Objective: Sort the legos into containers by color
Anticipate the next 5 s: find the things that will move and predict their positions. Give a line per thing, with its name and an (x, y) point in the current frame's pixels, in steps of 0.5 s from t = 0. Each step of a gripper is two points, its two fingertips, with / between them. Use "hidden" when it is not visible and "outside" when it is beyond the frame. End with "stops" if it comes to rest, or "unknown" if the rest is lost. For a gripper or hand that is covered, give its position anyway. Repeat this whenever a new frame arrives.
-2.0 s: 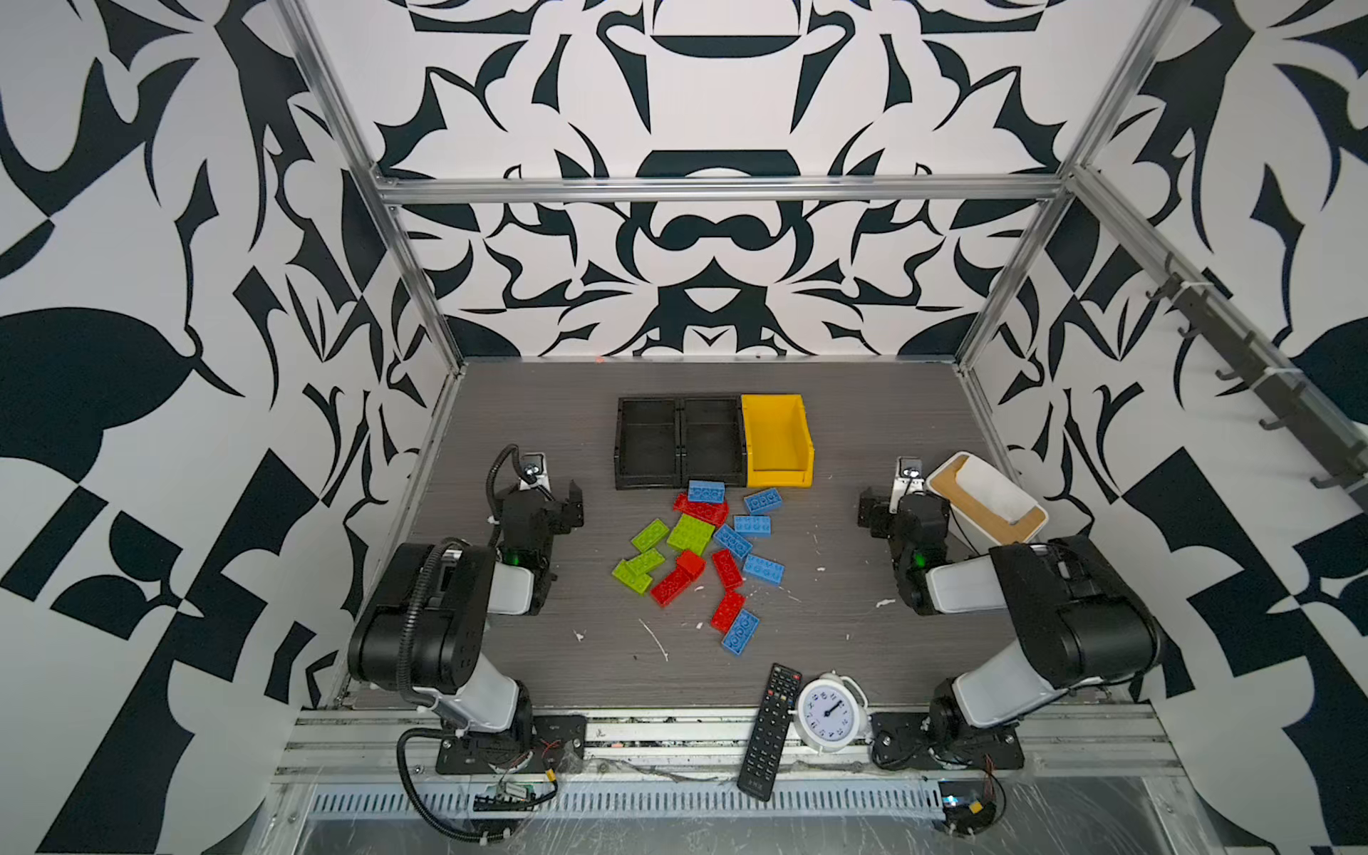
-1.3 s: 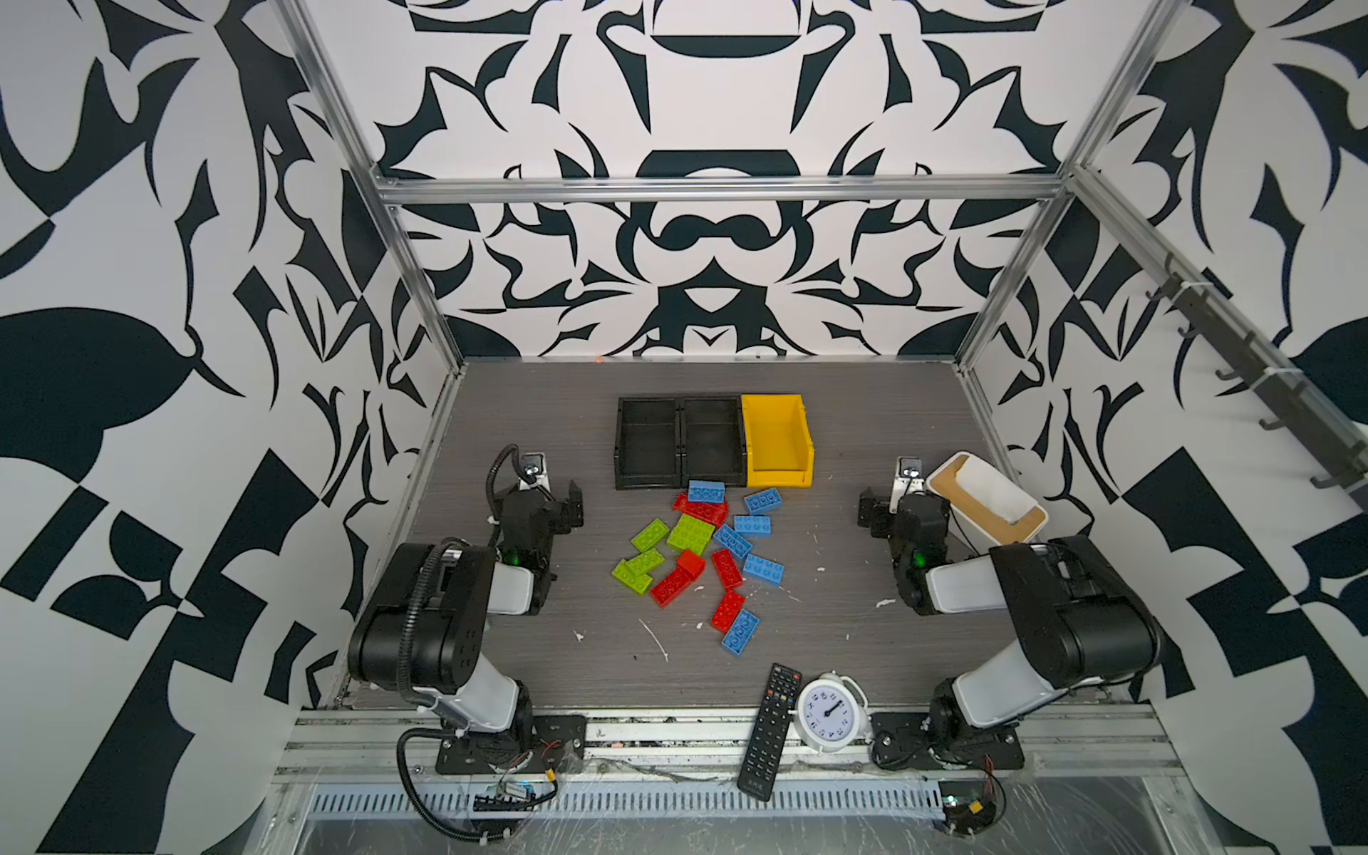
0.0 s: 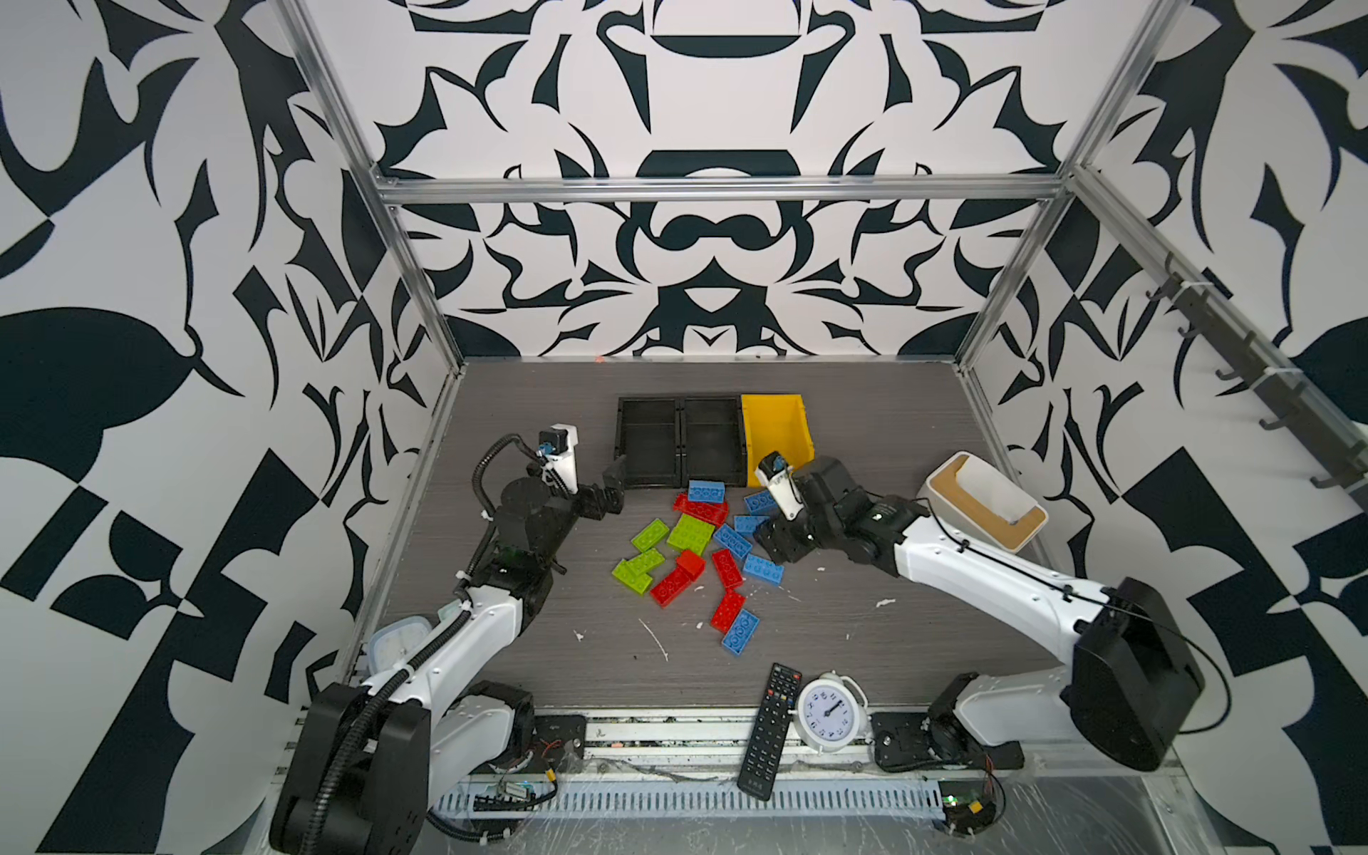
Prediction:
blue lego brick: (763, 569) hidden hidden hidden hidden hidden hidden (765, 455) stops
robot's left gripper: (574, 451)/(627, 460) (591, 477)/(641, 489) stops
robot's right gripper: (757, 535)/(791, 513) (751, 569)/(775, 548) (753, 577)/(771, 560) (758, 571)/(771, 559) (774, 526)/(789, 517) (777, 441)/(792, 437) (763, 434)/(778, 430) (756, 437)/(779, 433) (762, 462)/(790, 456) (735, 619)/(764, 589) (734, 651)/(760, 613)

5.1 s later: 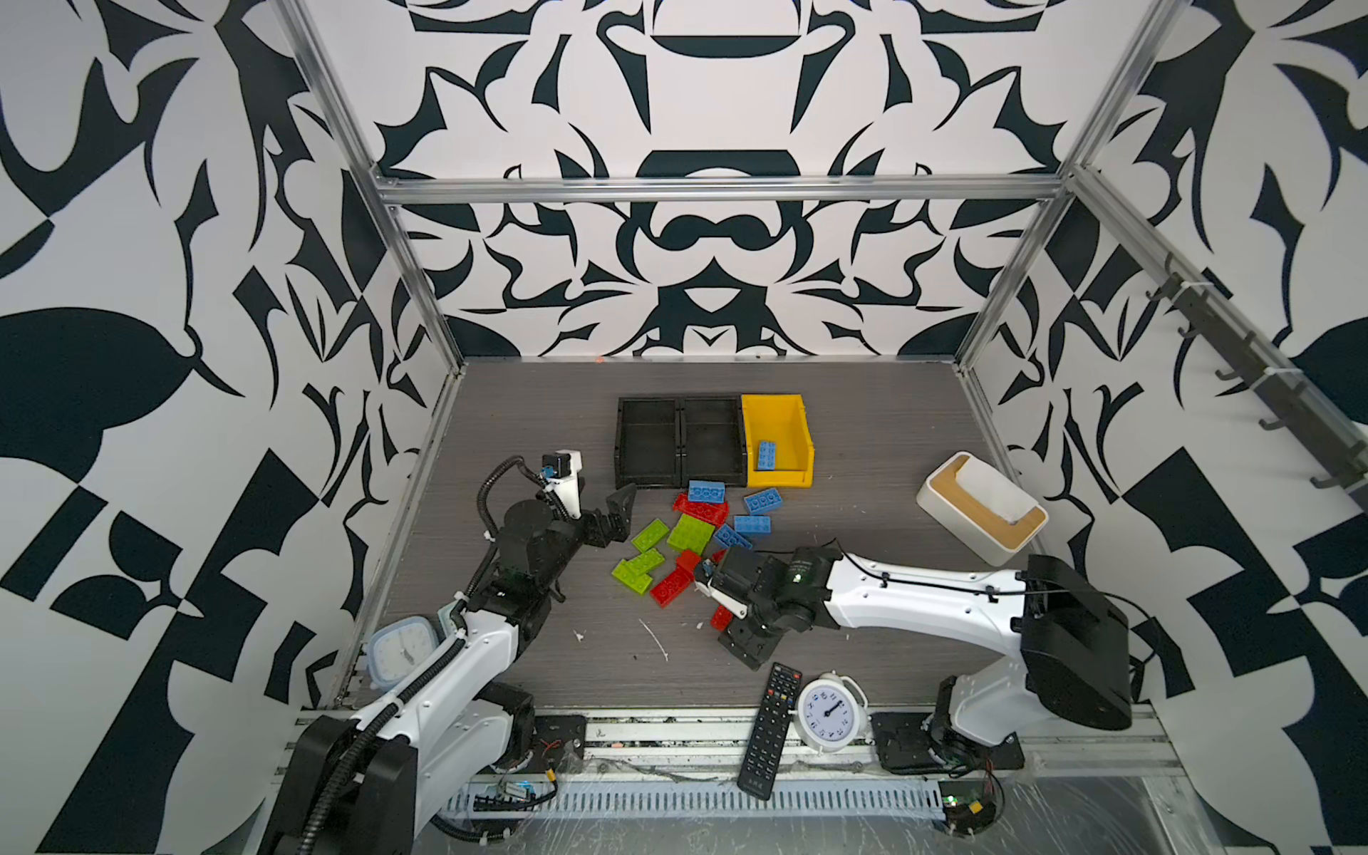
robot's right gripper: (733, 651)/(758, 612) (733, 653)/(758, 614) (732, 649)/(752, 616) (731, 611)/(755, 580) (783, 495)/(817, 481) (768, 431)/(800, 424) (762, 438)/(793, 431) (759, 441)/(796, 431) (743, 509)/(773, 496) (717, 511)/(745, 501) (706, 507)/(734, 496)

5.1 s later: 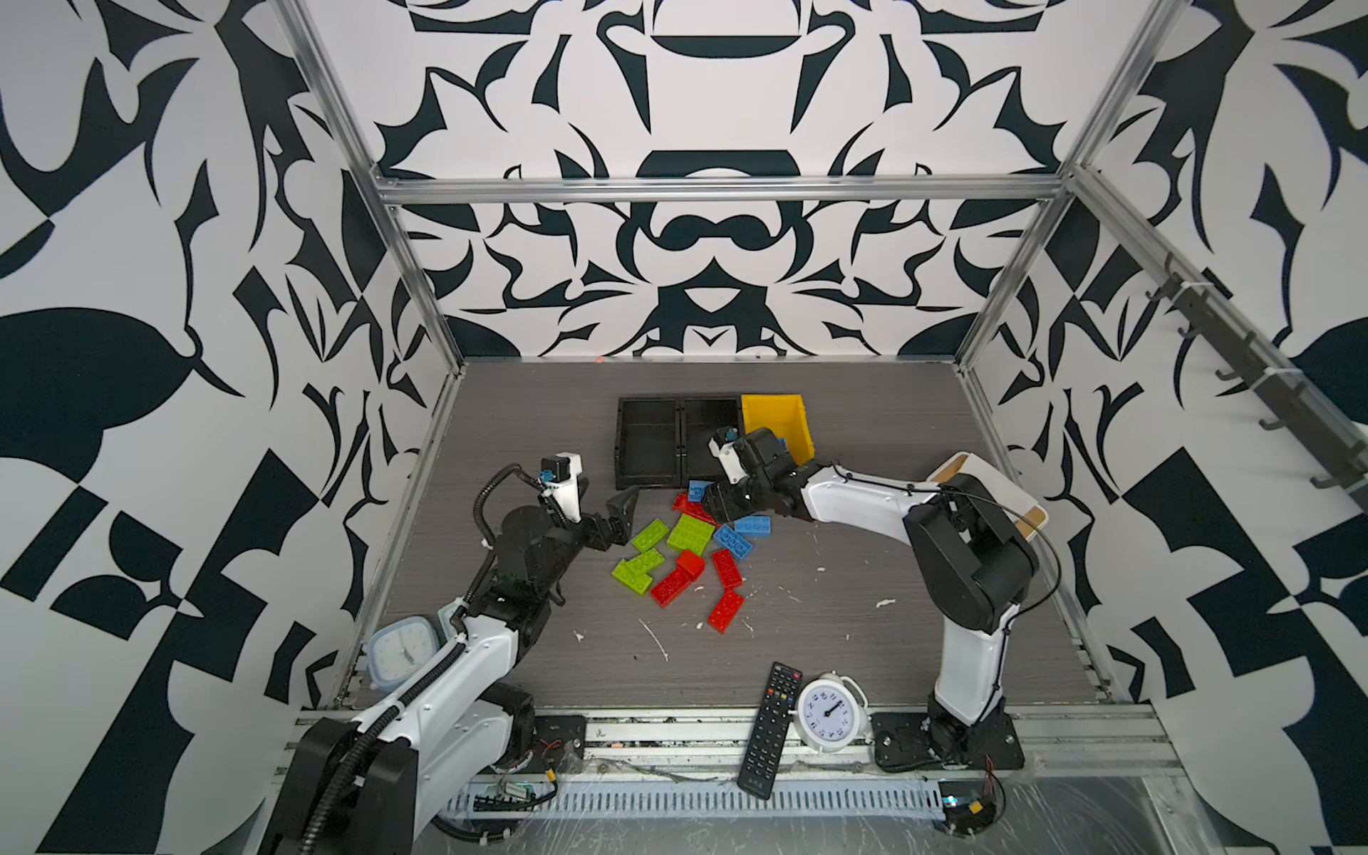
robot's right gripper: (702, 505)/(731, 494) (693, 506)/(721, 495) (694, 500)/(713, 493) (697, 500)/(709, 495) (682, 507)/(717, 493) (669, 503)/(710, 492) (673, 496)/(707, 488) (672, 494)/(705, 486) (688, 477)/(723, 468) (768, 446)/(802, 442) (762, 444)/(793, 439)

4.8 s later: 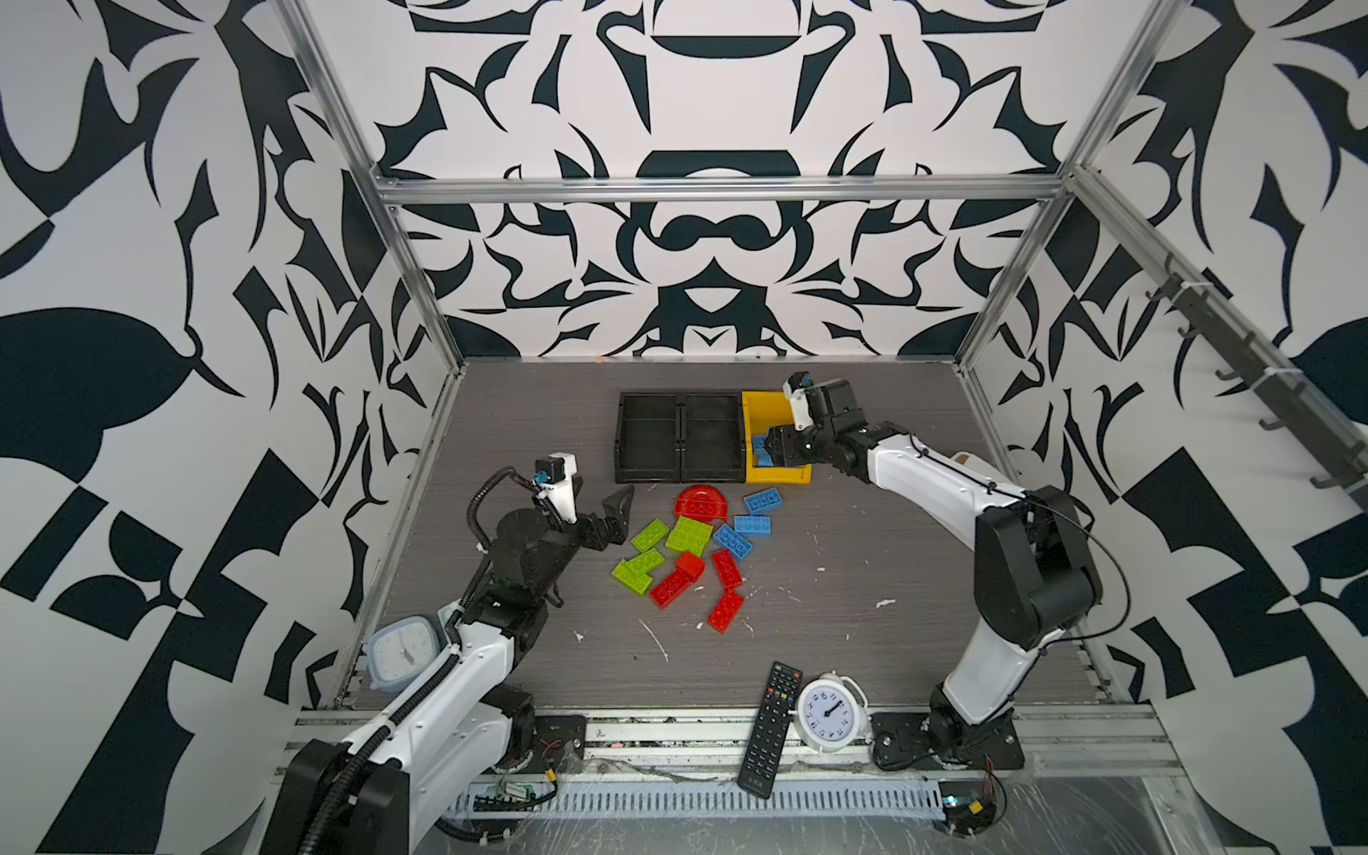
blue lego brick: (731, 543) (731, 543) (731, 543) (731, 543) (731, 543) (731, 543) (731, 543) (729, 541) (730, 540) (737, 522) (757, 476)
robot's right gripper: (765, 444)/(797, 440) (759, 442)/(793, 437) (761, 444)/(797, 439) (757, 522)/(783, 511) (751, 552)/(774, 540) (747, 570)/(768, 555) (735, 565)/(757, 550) (725, 556)/(744, 542) (728, 552)/(742, 543) (735, 542)/(749, 533) (746, 473)/(761, 467)

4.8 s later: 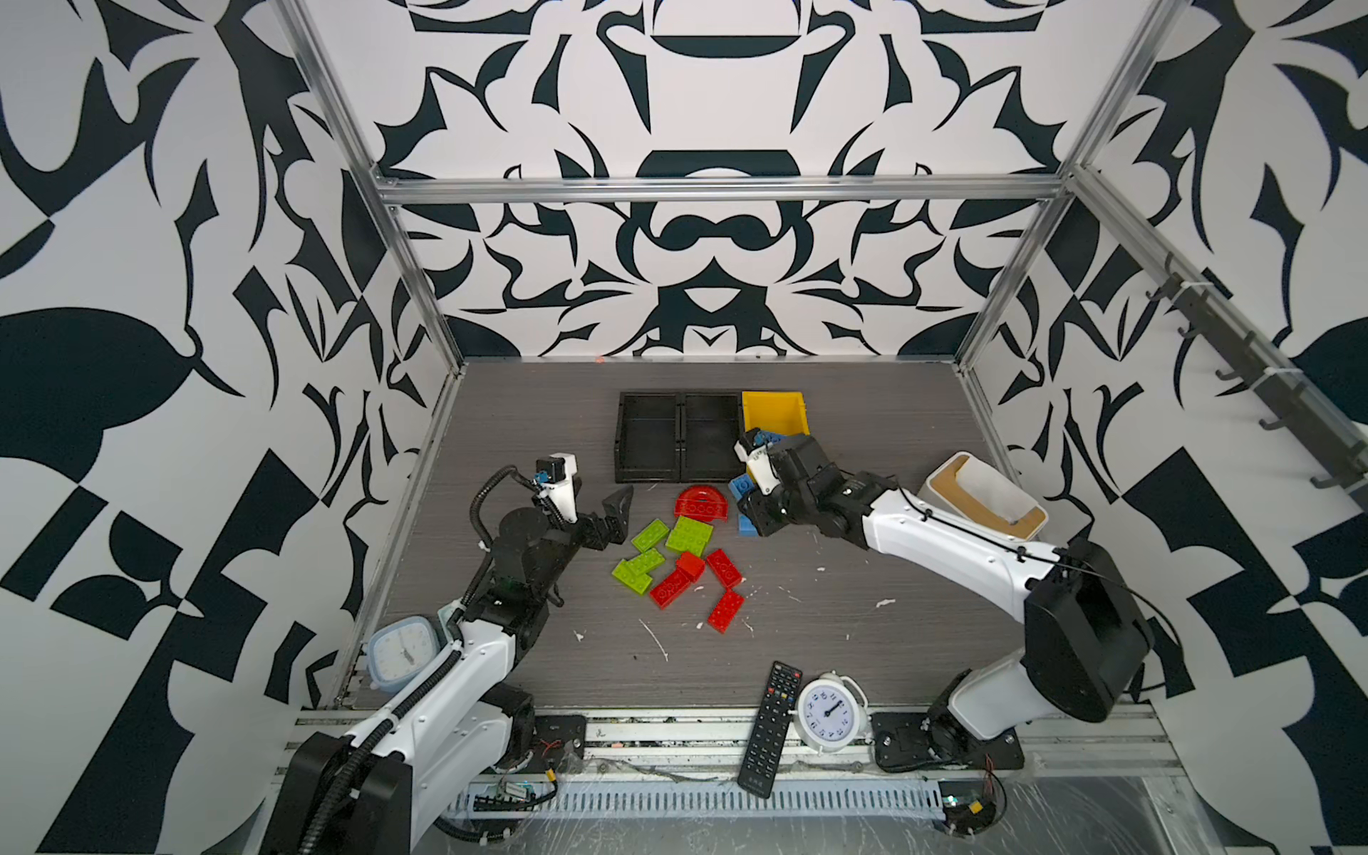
blue lego brick: (746, 494) (778, 440) (780, 417) (780, 426) (780, 435) stops
robot's right gripper: (741, 505)/(756, 498) (766, 445)/(782, 441) (770, 422)/(784, 420) (775, 417)/(792, 416) (773, 424)/(803, 421) (772, 500)/(810, 493) (755, 521)/(795, 512) (741, 527)/(781, 516) stops

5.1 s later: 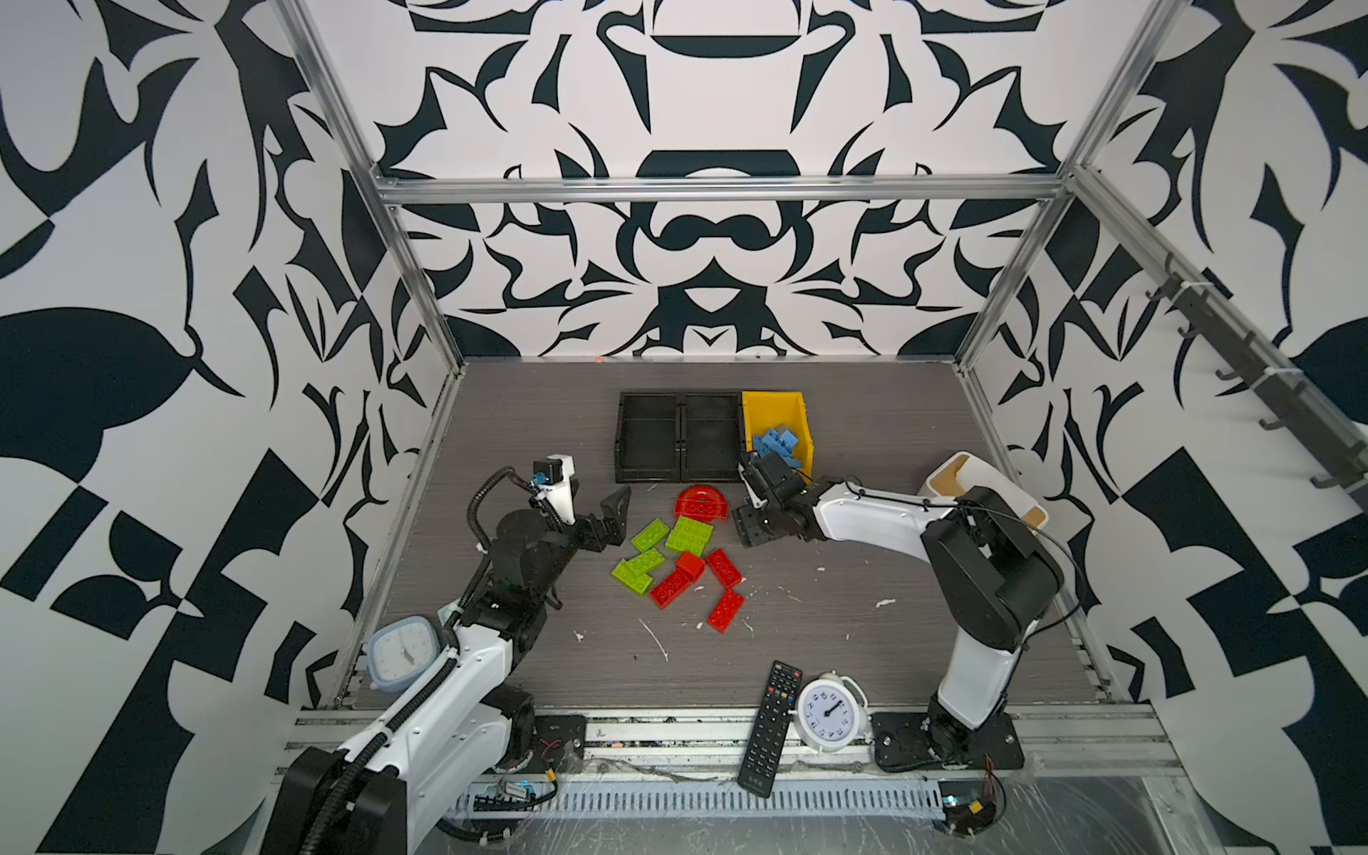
robot's right gripper: (739, 529)/(772, 517) (739, 509)/(773, 497) (756, 464)/(790, 452) (775, 417)/(807, 408) (771, 405)/(800, 396) (766, 400)/(797, 390) (775, 417)/(814, 408) (774, 496)/(816, 482) (761, 506)/(802, 489) (748, 508)/(788, 490) (746, 506)/(783, 489)

